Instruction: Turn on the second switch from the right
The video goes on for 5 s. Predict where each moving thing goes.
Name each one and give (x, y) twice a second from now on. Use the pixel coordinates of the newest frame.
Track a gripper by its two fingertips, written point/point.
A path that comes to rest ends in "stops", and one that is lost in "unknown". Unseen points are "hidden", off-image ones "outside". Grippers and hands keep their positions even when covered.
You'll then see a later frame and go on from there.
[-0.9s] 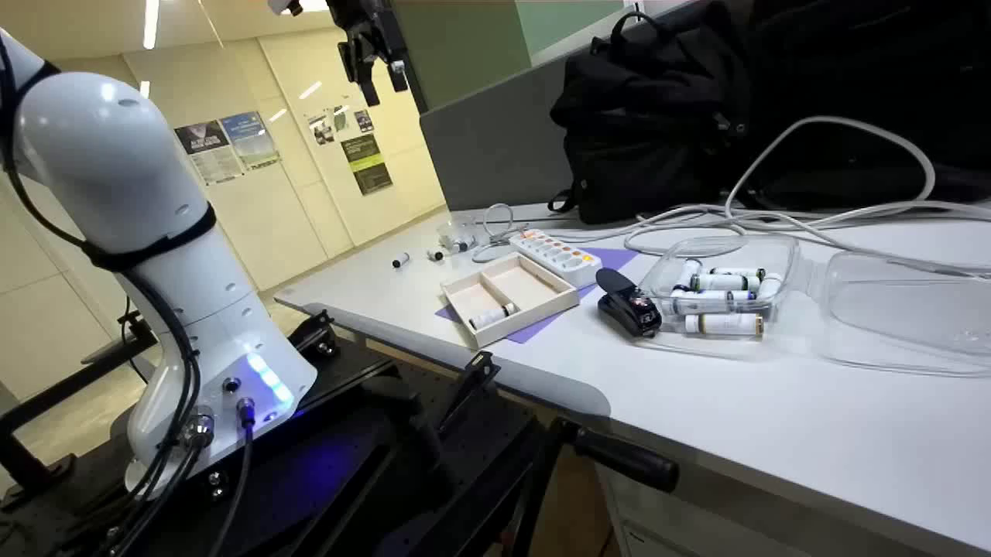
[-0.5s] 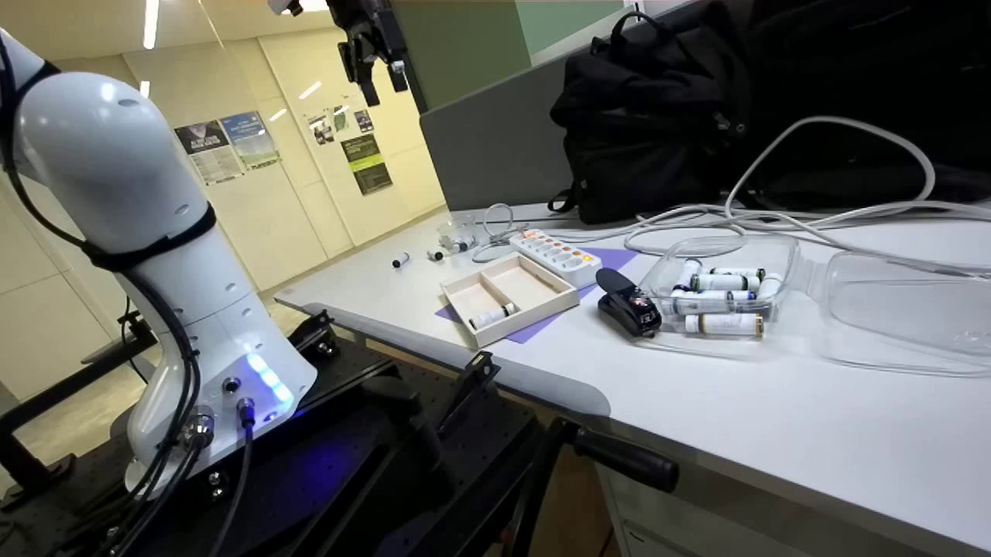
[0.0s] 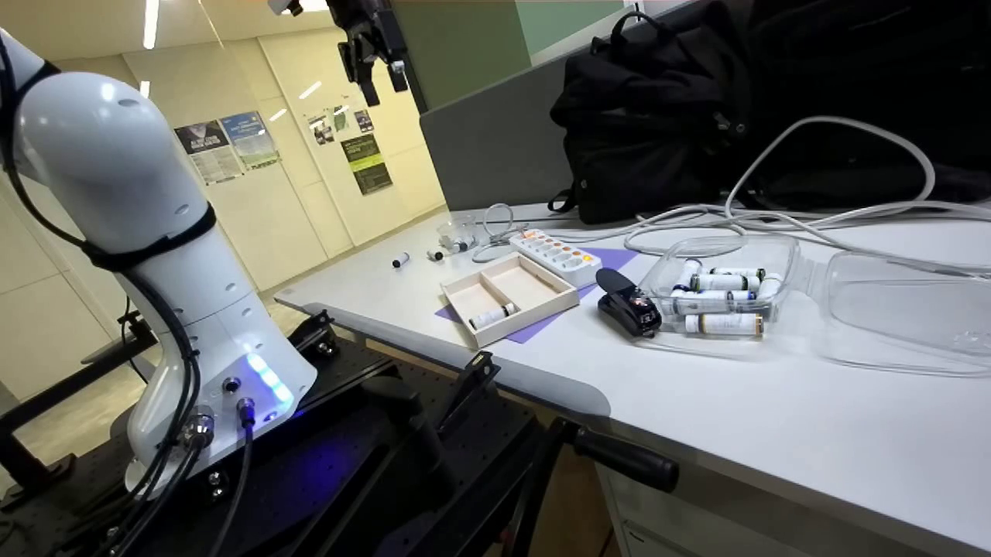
black robot gripper: (373, 105)/(401, 90) (408, 101)/(435, 87) (494, 111)/(513, 105) (518, 128)/(533, 124) (543, 145)/(552, 143) (562, 159)/(567, 158) (562, 159)/(567, 158) (562, 159)/(567, 158) (562, 159)/(567, 158) (562, 160)/(566, 159) (561, 169)/(566, 168)

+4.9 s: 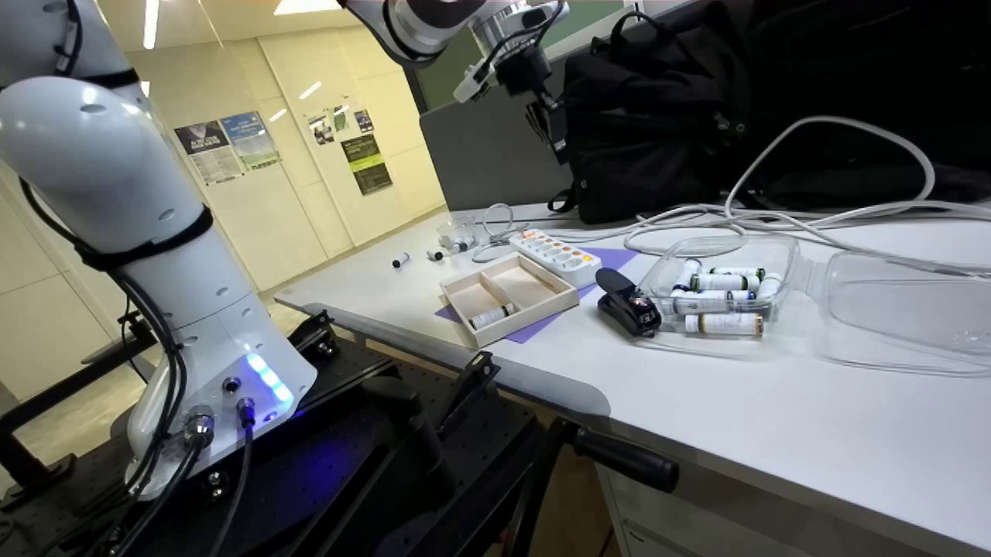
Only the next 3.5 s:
black robot gripper: (561, 162)/(565, 161) (564, 188)/(569, 187) (567, 214)/(573, 213) (571, 236)/(577, 235) (574, 243)/(580, 242) (578, 250)/(583, 248) (580, 241)/(585, 240) (577, 211)/(583, 209)

